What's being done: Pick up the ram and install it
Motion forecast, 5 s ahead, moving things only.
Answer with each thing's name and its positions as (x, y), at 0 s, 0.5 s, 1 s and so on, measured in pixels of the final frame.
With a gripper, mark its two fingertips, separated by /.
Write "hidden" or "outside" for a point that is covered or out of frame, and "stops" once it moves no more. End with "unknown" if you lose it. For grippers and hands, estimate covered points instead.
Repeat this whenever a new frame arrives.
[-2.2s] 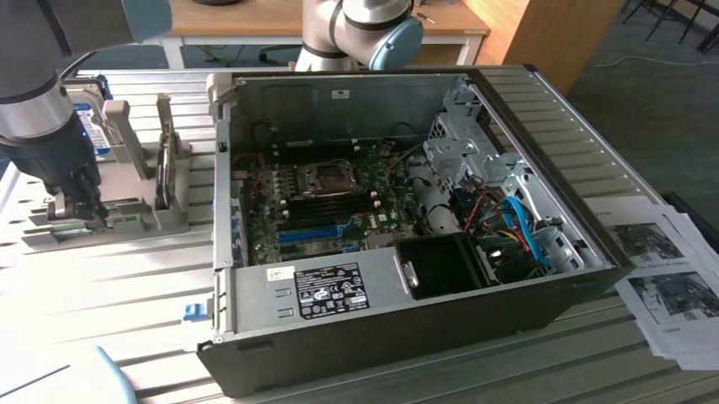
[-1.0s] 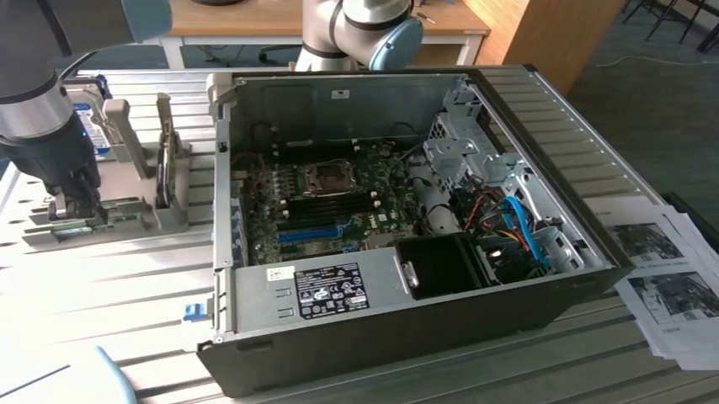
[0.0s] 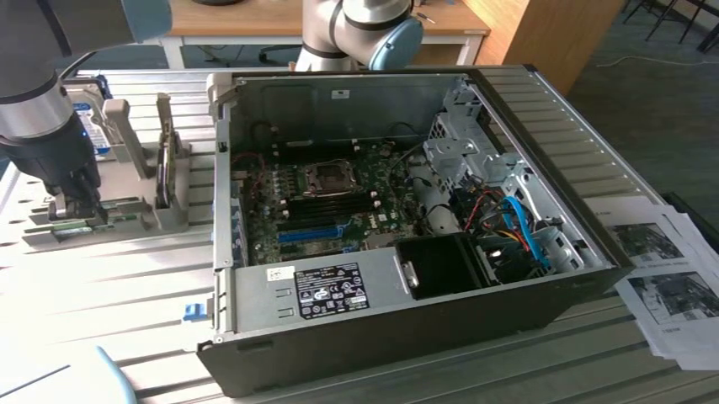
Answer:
green RAM stick: (82, 226) (81, 225) (80, 224) (78, 222) (75, 220) (73, 218) (71, 215) (69, 212) (67, 209) (64, 206) (62, 203)
gripper: (148, 218)/(148, 218) (147, 217)/(147, 217) (146, 214)/(146, 215) (145, 212)/(145, 212) (144, 209)/(143, 210) (142, 207)/(142, 207) (141, 204)/(141, 205) (140, 202)/(140, 202) (138, 199)/(138, 200) (137, 196)/(136, 196) (135, 193)/(135, 193)

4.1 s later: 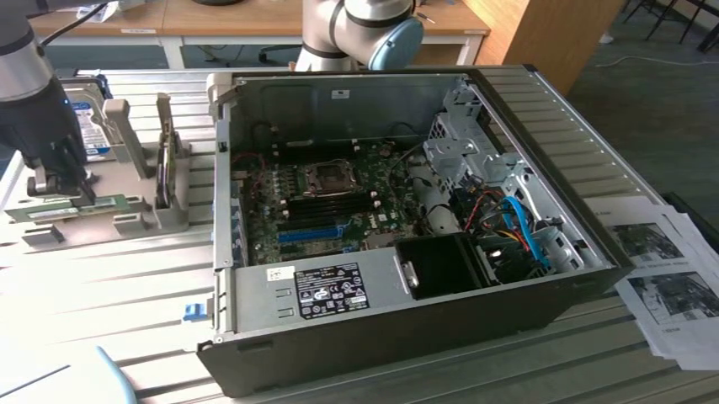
green RAM stick: (66, 209) (64, 205) (62, 202) (59, 199) (57, 195) (55, 191) (52, 187) (50, 184) (47, 180) (44, 177) (42, 174)
gripper: (138, 198)/(138, 199) (136, 195)/(136, 196) (134, 192)/(134, 192) (133, 189)/(133, 189) (131, 185)/(131, 186) (129, 182)/(129, 182) (127, 178)/(127, 179) (125, 175)/(125, 175) (124, 171)/(123, 171) (122, 168)/(122, 168) (120, 165)/(120, 165)

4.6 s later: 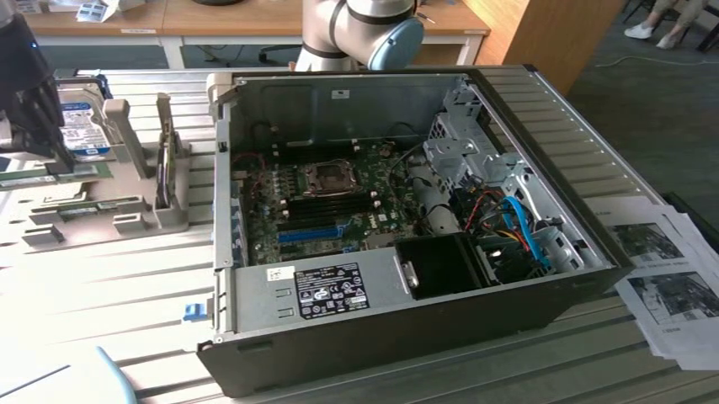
green RAM stick: (44, 176) (42, 173) (40, 171) (38, 168) (37, 165) (34, 163) (33, 159) (30, 157) (28, 153) (26, 150) (24, 146)
gripper: (122, 167)/(121, 168) (120, 164)/(120, 165) (119, 162)/(118, 162) (118, 160)/(117, 160) (116, 157)/(116, 158) (115, 155)/(115, 155) (114, 152)/(113, 152) (112, 149)/(112, 149) (110, 146)/(110, 146) (109, 142)/(108, 143) (107, 139)/(106, 140)

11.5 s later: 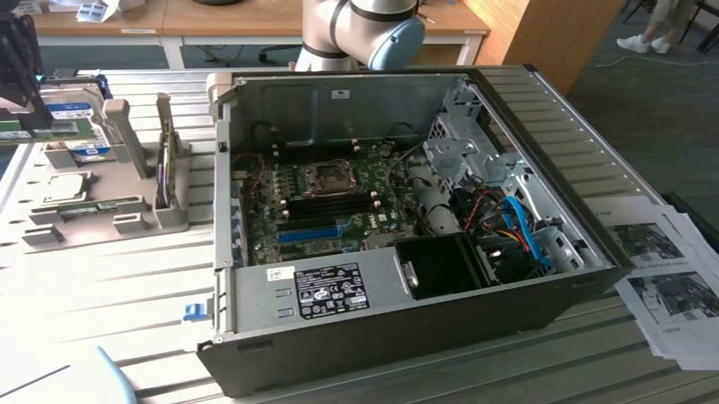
green RAM stick: (19, 131) (25, 131) (30, 131) (35, 131) (43, 131) (52, 131) (60, 130) (67, 130) (73, 130) (78, 129) (83, 129)
gripper: (106, 127)/(106, 127) (111, 127)/(110, 127) (116, 127)/(115, 128) (120, 127)/(120, 128) (134, 128)/(134, 128) (138, 128)/(138, 129) (142, 128)/(142, 129) (146, 128)/(146, 129) (150, 129)/(150, 129) (154, 129)/(154, 129) (158, 129)/(158, 129)

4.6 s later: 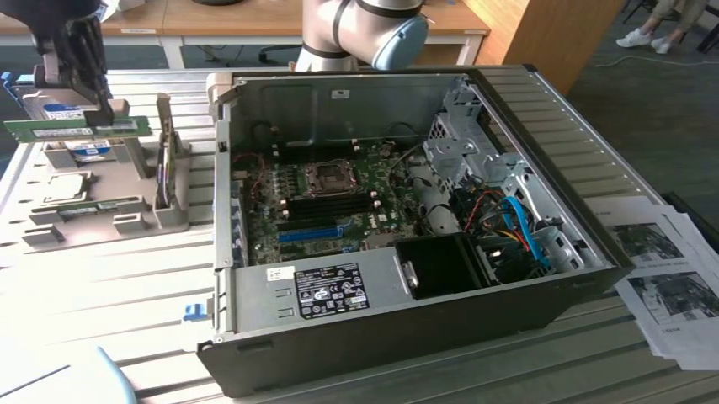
green RAM stick: (79, 129) (84, 129) (89, 128) (93, 128) (97, 127) (102, 127) (106, 127) stops
gripper: (155, 129)/(154, 129) (159, 129)/(158, 130) (163, 129)/(162, 130) (167, 129)/(166, 130) (170, 130)/(170, 130) (173, 130)/(173, 130) (177, 130)/(177, 130) stops

